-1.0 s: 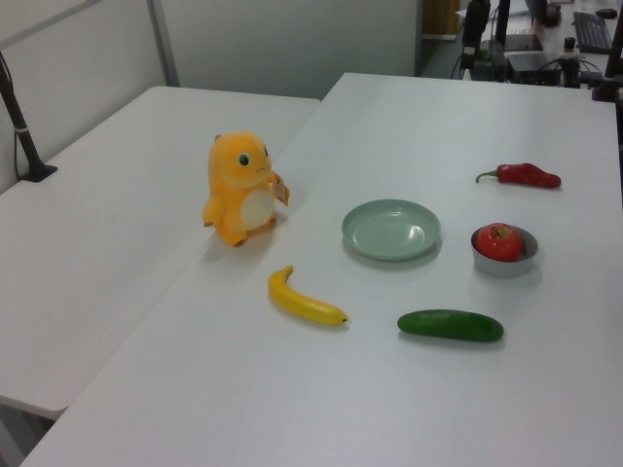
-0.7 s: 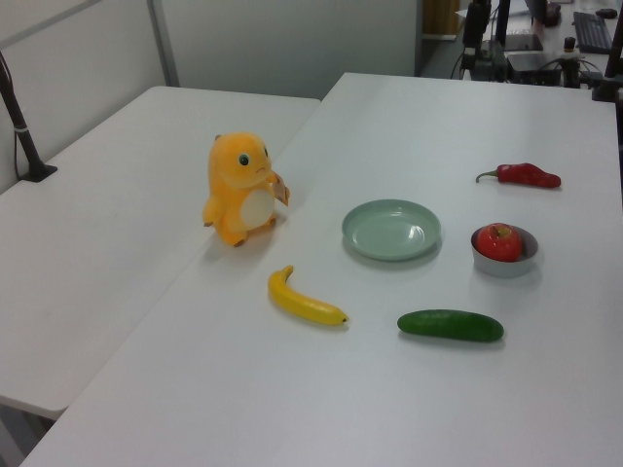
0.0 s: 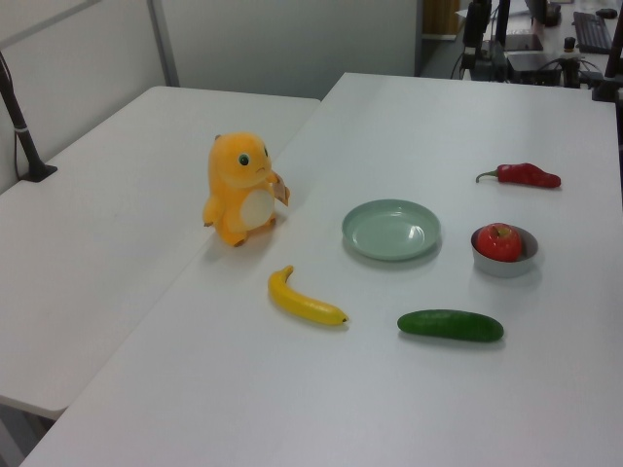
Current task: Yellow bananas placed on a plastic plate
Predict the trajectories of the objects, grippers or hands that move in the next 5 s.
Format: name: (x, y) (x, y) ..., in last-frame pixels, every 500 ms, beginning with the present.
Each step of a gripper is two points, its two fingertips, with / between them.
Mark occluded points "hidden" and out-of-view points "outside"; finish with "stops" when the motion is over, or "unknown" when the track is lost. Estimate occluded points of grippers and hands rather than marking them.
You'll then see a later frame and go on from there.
yellow banana: (302, 304) (302, 304) (302, 304) (302, 304) (302, 304) (302, 304) (302, 304) (303, 300) (303, 269) (326, 192) (388, 142)
gripper: (473, 55)/(466, 68) (473, 58)/(467, 71) (434, 88)/(423, 102) (372, 152)/(344, 167) (329, 225)/(301, 241) (316, 257)/(290, 276) (311, 281)/(288, 305) (302, 296)/(294, 307) (292, 273)/(285, 282) (319, 191)/(311, 198) (384, 140)/(380, 146)

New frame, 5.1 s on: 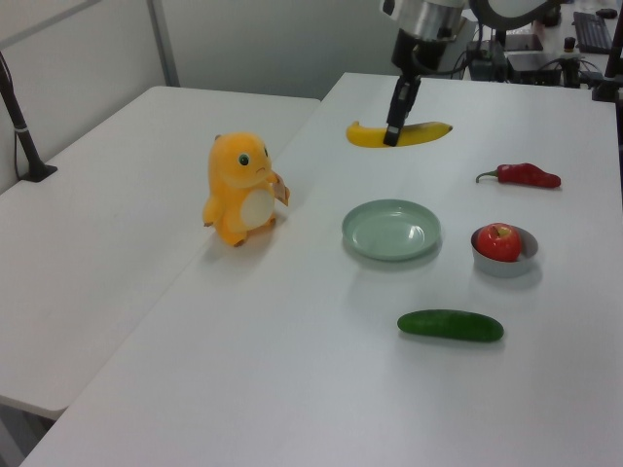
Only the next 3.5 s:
yellow banana: (397, 135) (422, 166) (403, 199) (396, 219) stops
gripper: (391, 138)/(388, 144) (419, 168)/(418, 174) (397, 206)/(396, 213) (395, 211)/(391, 223) (402, 175)/(391, 193) (469, 89)/(453, 104) (500, 68)/(480, 83) (470, 71)/(458, 87)

